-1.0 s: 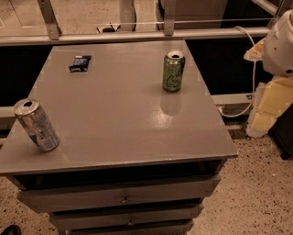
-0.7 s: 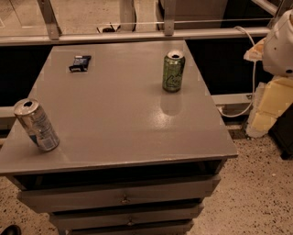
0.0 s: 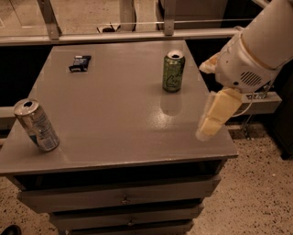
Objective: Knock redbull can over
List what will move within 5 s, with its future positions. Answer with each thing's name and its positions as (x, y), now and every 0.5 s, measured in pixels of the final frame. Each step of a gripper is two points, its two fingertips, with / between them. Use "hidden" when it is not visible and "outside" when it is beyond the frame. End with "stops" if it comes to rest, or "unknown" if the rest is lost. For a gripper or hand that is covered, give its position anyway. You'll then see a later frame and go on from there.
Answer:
silver and blue Red Bull can: (37, 125) (37, 125) (37, 125) (37, 125) (37, 125) (37, 125) (37, 125) (38, 124) (41, 121) (59, 104) (86, 90)
robot gripper with yellow fingers: (201, 137)/(201, 68) (185, 136)/(187, 70) (170, 136)/(174, 72) (142, 138)/(146, 74) (103, 142)/(109, 79) (73, 150)/(80, 88) (47, 155)/(55, 92) (33, 147)/(41, 102) (33, 132)/(40, 109) (52, 115)/(58, 91) (81, 101)/(85, 78)

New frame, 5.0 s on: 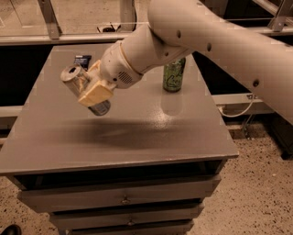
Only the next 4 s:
silver and blue Red Bull can: (86, 90) (102, 96) (109, 102) (106, 109) stops
robot gripper with yellow fingers: (81, 101)/(85, 78) (98, 108)/(101, 87) (107, 115)/(109, 94) (105, 127)/(103, 92) (106, 137)/(100, 79) (108, 138)/(102, 79) (112, 136)/(107, 81) (126, 131)/(125, 73) (145, 131)/(151, 67)

